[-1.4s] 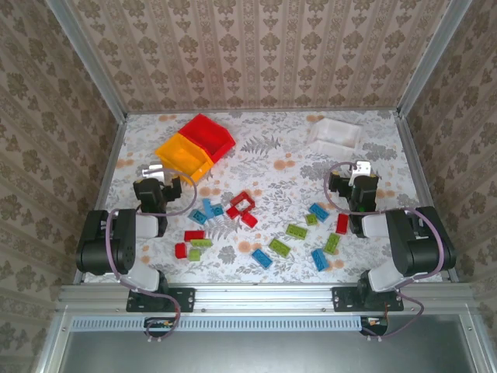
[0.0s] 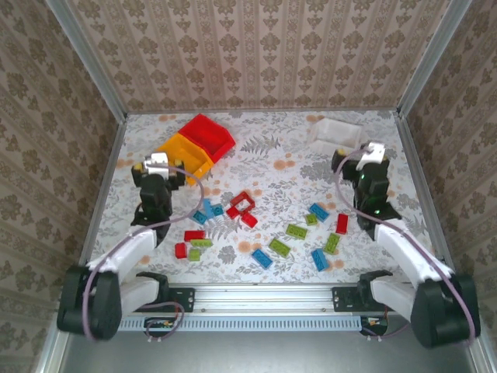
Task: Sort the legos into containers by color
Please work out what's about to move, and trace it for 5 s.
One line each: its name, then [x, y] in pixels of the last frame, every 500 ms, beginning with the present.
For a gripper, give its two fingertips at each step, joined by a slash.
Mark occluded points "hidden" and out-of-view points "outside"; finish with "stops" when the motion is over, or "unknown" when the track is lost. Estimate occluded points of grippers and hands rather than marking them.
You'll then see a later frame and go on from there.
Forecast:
yellow bin: [184, 159] [185, 159] [186, 159] [189, 159] [203, 159] [215, 159] [216, 160] [217, 160] [220, 162] [223, 165] [223, 165]
red bin: [207, 138] [207, 138] [207, 138] [211, 139] [230, 146] [245, 152] [248, 155] [251, 157] [255, 161] [259, 164] [259, 164]
white bin: [335, 137] [335, 137] [335, 137] [335, 137] [334, 137] [332, 139] [323, 148] [315, 157] [306, 162] [297, 166] [297, 167]
robot's left gripper: [142, 164]/[173, 161] [142, 168]/[160, 153] [165, 171]/[176, 160] [173, 173]/[179, 168] [184, 167]/[186, 166] [200, 168]/[203, 168] [209, 180]/[212, 179] [200, 165]/[202, 165] [203, 165]/[205, 165] [207, 169]/[209, 169] [198, 166]/[212, 166]
robot's right gripper: [342, 151]/[372, 155] [330, 158]/[348, 172] [323, 152]/[337, 166] [320, 138]/[330, 156] [336, 139]/[338, 159] [338, 146]/[339, 163] [339, 153]/[341, 161] [337, 159]/[339, 160] [309, 153]/[311, 153] [310, 155]/[313, 155] [304, 156]/[317, 155]

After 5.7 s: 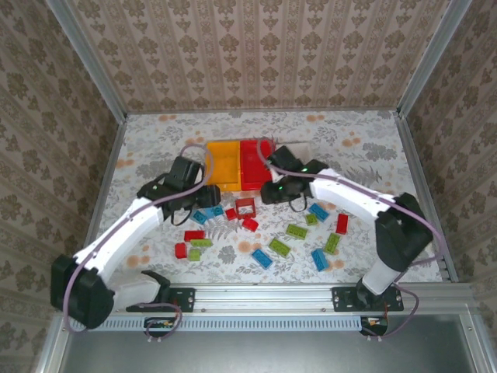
red window-frame lego: [245, 207] [245, 207] [248, 207] [271, 192] [294, 177] [295, 177] hidden hidden hidden hidden hidden
long light blue lego: [208, 208] [208, 208] [208, 208] [208, 208] [208, 208] [208, 208] [208, 208] [207, 210] [207, 211] [214, 196] [222, 182]
robot's left gripper: [202, 197]/[216, 195] [194, 211]/[207, 209] [194, 214]/[207, 211] [204, 207]/[217, 205] [220, 196]/[233, 196] [197, 204]/[212, 200] [192, 206]/[206, 201] [199, 207]/[210, 203] [204, 205]/[209, 203] [212, 166]/[218, 165] [220, 167]/[228, 166]
robot's right gripper: [266, 196]/[276, 195] [252, 204]/[260, 204] [256, 206]/[257, 206] [284, 173]/[284, 173] [303, 176]/[304, 176] [296, 171]/[304, 171] [251, 185]/[266, 181] [245, 189]/[259, 185] [245, 191]/[258, 187] [254, 184]/[268, 183] [276, 200]/[292, 200]

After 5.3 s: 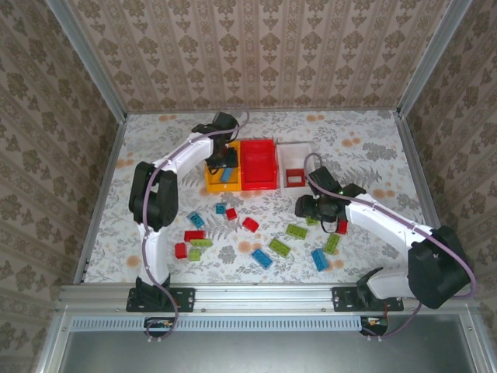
teal blue sloped lego: [196, 219] [196, 219] [196, 219] [196, 219] [196, 219] [196, 219] [196, 219] [209, 191] [221, 168] [219, 176] [218, 177]
long green lego: [332, 243] [331, 243] [331, 242] [283, 194] [257, 173] hidden [261, 166] stops
robot's left gripper: [218, 166]/[231, 165] [228, 170]/[246, 171] [234, 187]/[249, 189] [208, 190]/[225, 190] [183, 214]/[200, 208] [180, 226]/[196, 214] [189, 223]/[200, 213] [199, 199]/[206, 195] [217, 163]/[224, 163] [212, 169]/[228, 170] [239, 167]/[256, 170]
robot's right gripper: [300, 210]/[317, 213] [321, 231]/[341, 240] [325, 239]/[334, 244] [277, 185]/[285, 186] [251, 171]/[261, 171] [243, 170]/[260, 168] [252, 197]/[268, 193] [261, 193]/[277, 191] [269, 181]/[285, 181] [296, 185]/[316, 189] [333, 217]/[352, 226]

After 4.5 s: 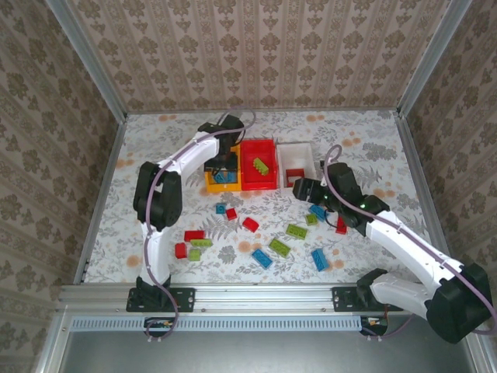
long red lego: [342, 224] [342, 224] [342, 224] hidden [293, 162] [288, 162] stops
robot's left gripper: [212, 169]/[228, 170] [239, 168]/[256, 170] [255, 193]/[269, 197] [247, 182]/[262, 185] [241, 177]/[257, 180] [215, 195]/[232, 194] [189, 237]/[207, 230] [198, 250]/[208, 236] [206, 248]/[210, 237] [207, 244]/[208, 242] [215, 215]/[216, 213]
robot's right gripper: [297, 185]/[317, 189] [333, 218]/[352, 227] [337, 227]/[348, 232] [315, 186]/[322, 188] [291, 166]/[297, 168] [283, 159]/[296, 163] [252, 199]/[269, 194] [247, 217]/[260, 209] [245, 220]/[257, 211] [245, 220]/[257, 212] [272, 176]/[287, 175]

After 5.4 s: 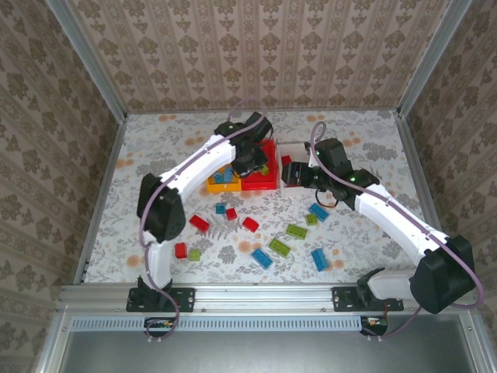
medium red lego: [250, 225] [250, 225] [250, 225] [250, 225] hidden hidden hidden [299, 164] [300, 164] hidden hidden
robot's left gripper: [252, 171]/[254, 170] [253, 174]/[257, 172] [249, 170]/[260, 166] [221, 177]/[239, 174] [190, 216]/[208, 212] [189, 217]/[207, 213] [226, 193]/[245, 193] [245, 185]/[264, 187] [213, 204]/[231, 200] [212, 205]/[230, 203] [216, 207]/[227, 206]
robot's right gripper: [284, 172]/[301, 174] [287, 174]/[305, 176] [291, 179]/[310, 181] [261, 212]/[279, 203] [243, 230]/[258, 217] [249, 226]/[255, 220] [293, 173]/[300, 172] [293, 158]/[304, 158] [276, 156]/[292, 155] [256, 197]/[272, 193] [253, 197]/[269, 193]

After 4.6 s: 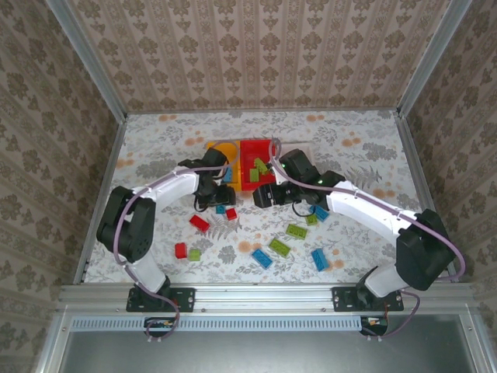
small teal square lego: [221, 208] [221, 209] [221, 209] hidden hidden hidden hidden hidden hidden hidden [219, 160]
robot's left gripper: [213, 205]/[230, 203] [216, 207]/[227, 206] [216, 208]/[224, 208] [221, 171]/[229, 170] [221, 175]/[233, 173] [217, 173]/[228, 171] [220, 184]/[231, 183] [223, 177]/[230, 177] [219, 163]/[225, 163] [217, 176]/[233, 176] [235, 204]/[252, 209]
robot's right gripper: [255, 199]/[272, 195] [253, 196]/[269, 193] [253, 196]/[268, 192] [254, 193]/[269, 189] [254, 192]/[270, 189] [260, 198]/[276, 194] [262, 202]/[278, 198] [262, 202]/[278, 198] [262, 202]/[278, 198] [280, 208]/[298, 205] [305, 209]/[325, 220]

